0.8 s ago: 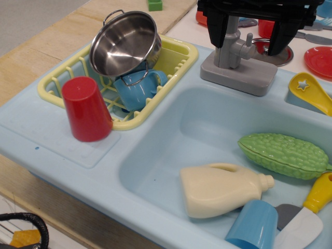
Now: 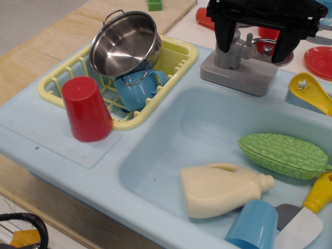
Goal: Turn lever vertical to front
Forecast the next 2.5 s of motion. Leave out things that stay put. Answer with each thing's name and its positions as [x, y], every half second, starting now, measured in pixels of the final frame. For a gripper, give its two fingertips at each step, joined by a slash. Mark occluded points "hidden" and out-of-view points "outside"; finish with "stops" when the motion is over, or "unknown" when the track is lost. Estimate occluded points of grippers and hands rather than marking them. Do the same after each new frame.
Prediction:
black robot gripper: [224, 52]/[276, 63] [240, 41]/[289, 53] [244, 39]/[268, 46] [241, 44]/[254, 47] [238, 52]/[249, 53] [221, 86]/[231, 87]

